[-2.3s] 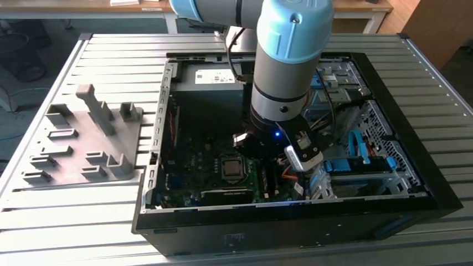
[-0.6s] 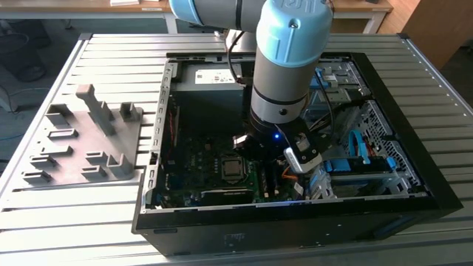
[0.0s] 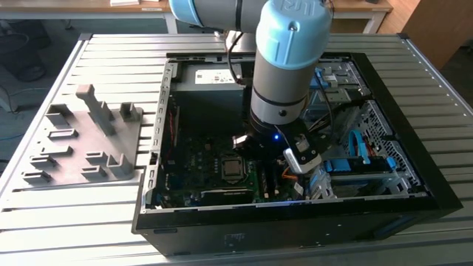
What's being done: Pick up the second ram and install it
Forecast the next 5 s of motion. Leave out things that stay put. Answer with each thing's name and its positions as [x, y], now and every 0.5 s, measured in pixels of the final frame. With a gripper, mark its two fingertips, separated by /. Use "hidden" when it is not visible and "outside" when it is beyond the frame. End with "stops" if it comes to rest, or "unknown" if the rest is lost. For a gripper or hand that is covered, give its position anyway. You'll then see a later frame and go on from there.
black robot gripper: [259, 168]/[265, 168] [258, 166]/[268, 166] [257, 163]/[269, 163] [257, 158]/[271, 158] [257, 152]/[272, 152] [258, 149]/[271, 149] [258, 147]/[269, 147] [260, 147]/[267, 147] [262, 147]/[266, 147] [261, 146]/[266, 146] [259, 141]/[264, 141]

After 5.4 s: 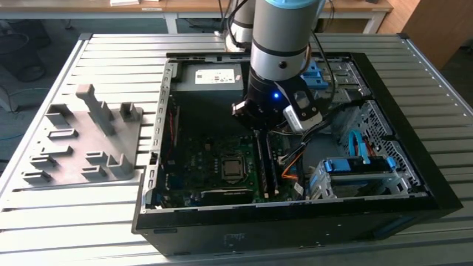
black robot gripper: [258, 136]/[262, 136] [257, 137]/[261, 137] [256, 138]/[261, 138] [256, 139]/[260, 139] [256, 139]/[260, 139] [256, 138]/[261, 138] [256, 137]/[261, 137] [256, 136]/[261, 136] [256, 138]/[261, 138] [258, 143]/[262, 143] [259, 149]/[263, 149]

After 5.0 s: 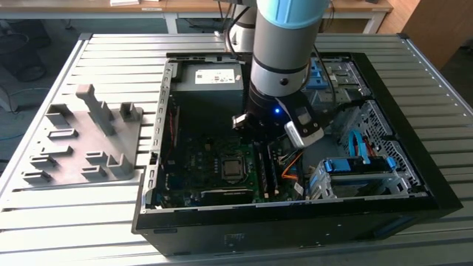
black robot gripper: [259, 149]/[263, 149] [261, 157]/[265, 157] [262, 165]/[267, 165] [263, 169]/[267, 169] [263, 172]/[268, 172] [263, 173]/[268, 173] [263, 176]/[268, 176] [263, 174]/[268, 174] [263, 171]/[268, 171] [263, 167]/[268, 167] [263, 163]/[268, 163]

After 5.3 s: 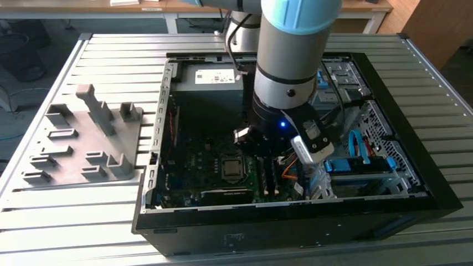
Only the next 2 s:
black robot gripper: [263, 161]/[268, 161] [263, 154]/[268, 154] [263, 148]/[268, 148] [263, 141]/[268, 141] [263, 134]/[268, 134]

